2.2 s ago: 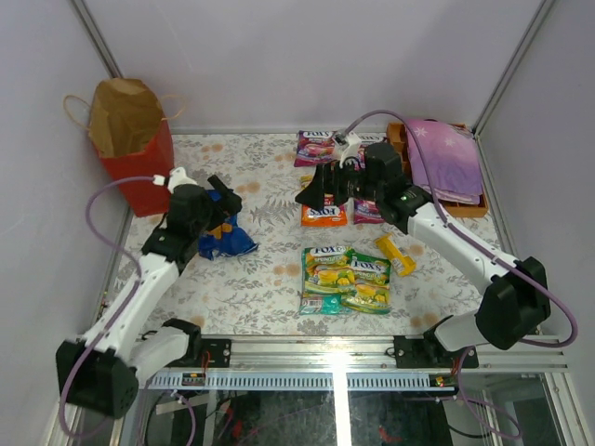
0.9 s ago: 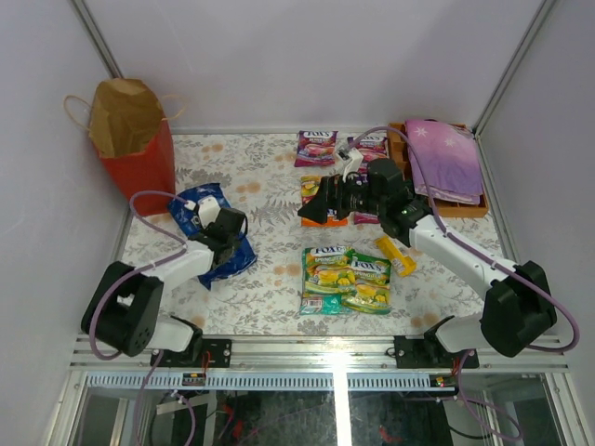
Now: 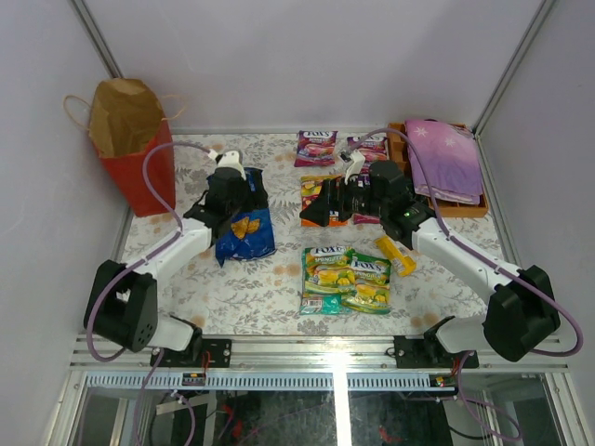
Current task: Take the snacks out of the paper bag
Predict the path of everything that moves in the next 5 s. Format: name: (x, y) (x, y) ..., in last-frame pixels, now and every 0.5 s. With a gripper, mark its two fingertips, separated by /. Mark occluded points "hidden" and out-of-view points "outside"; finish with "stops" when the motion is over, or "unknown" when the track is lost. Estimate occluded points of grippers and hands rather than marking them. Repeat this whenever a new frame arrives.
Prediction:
blue Doritos bag: (244, 216) (243, 217) (242, 217) (241, 216) (236, 207) (224, 190) (215, 175) (210, 168) (202, 166) (196, 165) (196, 164)
robot's left gripper: (242, 196)/(264, 193) (237, 192)/(239, 192) (237, 177)/(244, 175) (243, 195)/(272, 189) (241, 228)/(269, 224) (216, 199)/(243, 193) (211, 180)/(237, 182) (191, 180)/(218, 185) (183, 177)/(210, 177) (179, 171)/(207, 166) (271, 225)/(294, 217)
robot's right gripper: (300, 214)/(318, 206) (300, 214)/(318, 206) (300, 216)/(319, 208) (305, 218)/(324, 208) (309, 228)/(327, 219) (308, 228)/(327, 220) (309, 236)/(325, 228) (311, 238)/(326, 229) (313, 240)/(328, 230) (313, 240)/(328, 230) (319, 237)/(336, 227)

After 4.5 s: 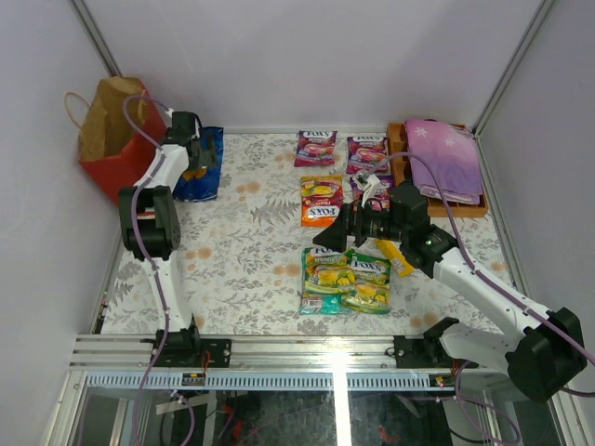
green Fox's candy bag: (328, 269) (328, 269) (328, 269) (330, 269) (332, 269) (332, 266) (332, 264) (323, 243) (280, 220) (272, 188) (272, 181)
robot's left gripper: (178, 169)/(206, 164) (275, 233)/(299, 226) (305, 266)/(316, 259) (312, 265)/(318, 260) (315, 266)/(317, 265) (316, 266)/(316, 266) (317, 268)/(317, 267) (311, 248)/(311, 248) (254, 209)/(254, 209) (253, 181)/(253, 181) (236, 166)/(248, 161)
robot's right gripper: (313, 240)/(328, 230) (320, 237)/(337, 227) (327, 239)/(347, 232) (324, 238)/(345, 233) (339, 239)/(354, 241) (349, 254)/(358, 258) (346, 245)/(347, 246) (343, 225)/(343, 225) (332, 214)/(349, 216) (337, 230)/(355, 229) (335, 242)/(353, 242)

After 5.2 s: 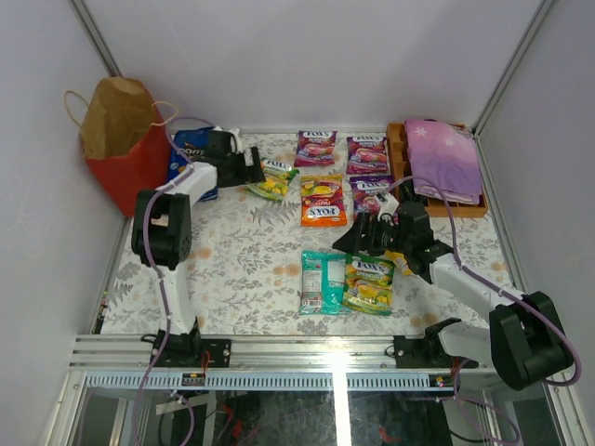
green Fox's candy bag: (271, 179) (271, 179) (268, 171) (264, 156) stops
green Fox's candy bag: (369, 283) (369, 283) (369, 283) (369, 283) (369, 283) (369, 283) (369, 283) (363, 276) (344, 262) (275, 231) (255, 226)
robot's left gripper: (239, 182)/(264, 178) (257, 182)/(284, 184) (250, 176)/(276, 175) (248, 161)/(273, 158) (252, 156)/(277, 151) (240, 140)/(269, 136) (293, 234)/(317, 235) (315, 252)/(336, 254) (292, 230)/(314, 230) (209, 179)/(234, 167) (203, 196)/(230, 182)
robot's right gripper: (333, 245)/(351, 246) (334, 246)/(352, 245) (335, 248)/(353, 246) (335, 249)/(353, 248) (337, 251)/(356, 250) (368, 263)/(391, 268) (384, 274)/(399, 283) (382, 279)/(384, 280) (359, 254)/(359, 254) (271, 217)/(271, 217) (266, 212)/(270, 212)

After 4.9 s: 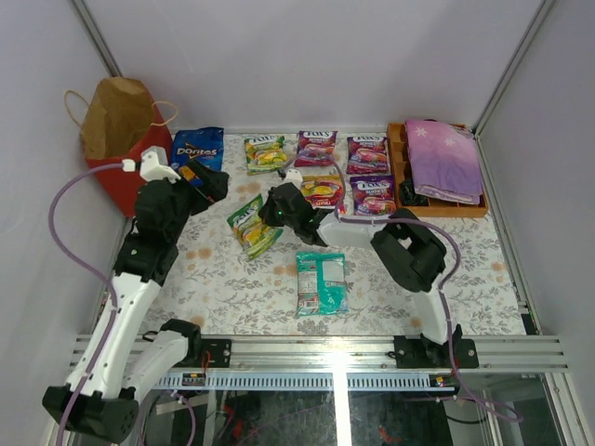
green Fox's candy bag: (255, 227) (258, 224) (262, 221) (262, 213) (268, 201) stops
teal Fox's candy bag: (321, 283) (321, 283) (321, 283) (321, 283) (321, 283) (321, 283) (321, 283) (318, 283) (264, 285) (223, 286) (204, 286)
robot's left gripper: (197, 187)/(224, 173) (217, 237)/(243, 224) (233, 231)/(250, 222) (240, 215)/(256, 206) (249, 202)/(263, 193) (230, 174)/(249, 165) (274, 261)/(292, 261) (281, 279)/(300, 278) (252, 240)/(273, 237) (220, 248)/(246, 237) (206, 242)/(235, 230)
robot's right gripper: (259, 212)/(260, 212) (264, 196)/(283, 198) (271, 220)/(281, 220) (271, 215)/(275, 215) (283, 198)/(288, 199) (288, 186)/(315, 185) (350, 271)/(369, 272) (344, 277)/(356, 278) (273, 283)/(284, 281) (203, 263)/(219, 261) (231, 281)/(249, 280)

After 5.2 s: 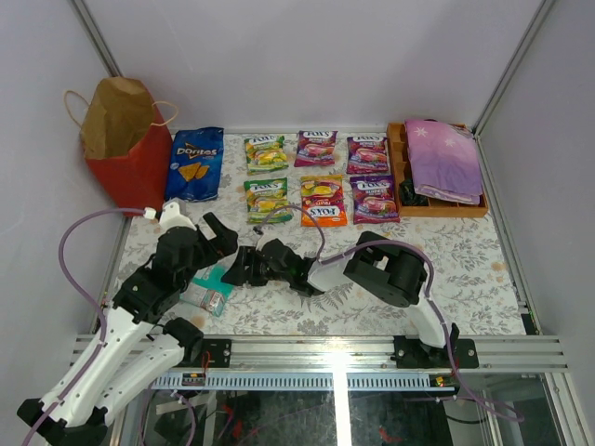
teal Fox's candy bag: (204, 286) (235, 277) (267, 269) (280, 286) (258, 292) (256, 292) (250, 289) (222, 275) (213, 257) (207, 250) (208, 247)
robot's left gripper: (207, 246)/(236, 234) (200, 243)/(230, 231) (194, 228)/(226, 216) (192, 224)/(225, 213) (207, 244)/(239, 236) (240, 270)/(267, 261) (244, 278)/(271, 268) (223, 244)/(247, 228) (208, 238)/(231, 219) (206, 240)/(228, 221) (210, 257)/(232, 238)
robot's right gripper: (222, 280)/(236, 280) (234, 282)/(234, 282) (283, 261)/(283, 261) (242, 252)/(260, 246) (266, 240)/(291, 235) (299, 289)/(313, 290) (273, 288)/(276, 289) (240, 268)/(240, 268) (230, 244)/(230, 244) (217, 232)/(236, 231) (296, 168)/(315, 172)

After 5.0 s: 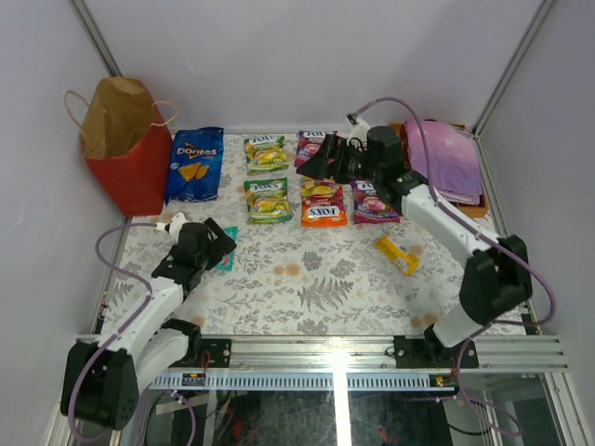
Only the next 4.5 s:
teal Fox's candy bag: (208, 247) (206, 239) (202, 229) (200, 221) stops
yellow snack bar: (396, 255) (396, 255) (396, 255) (396, 255) (396, 255) (389, 256) (346, 258) (302, 260) (270, 259) (262, 256)
robot's left gripper: (210, 258)/(233, 240) (212, 259)/(236, 241) (205, 248)/(229, 232) (208, 236)/(233, 220) (201, 216)/(226, 200) (210, 220)/(235, 206) (212, 219)/(236, 206) (213, 217)/(238, 204) (212, 216)/(237, 205) (208, 215)/(234, 204)
robot's right gripper: (296, 170)/(316, 173) (305, 208)/(325, 212) (311, 211)/(330, 213) (349, 221)/(374, 230) (384, 239)/(412, 251) (388, 249)/(418, 258) (387, 250)/(406, 256) (326, 261)/(344, 262) (253, 258)/(277, 250) (258, 250)/(279, 245)

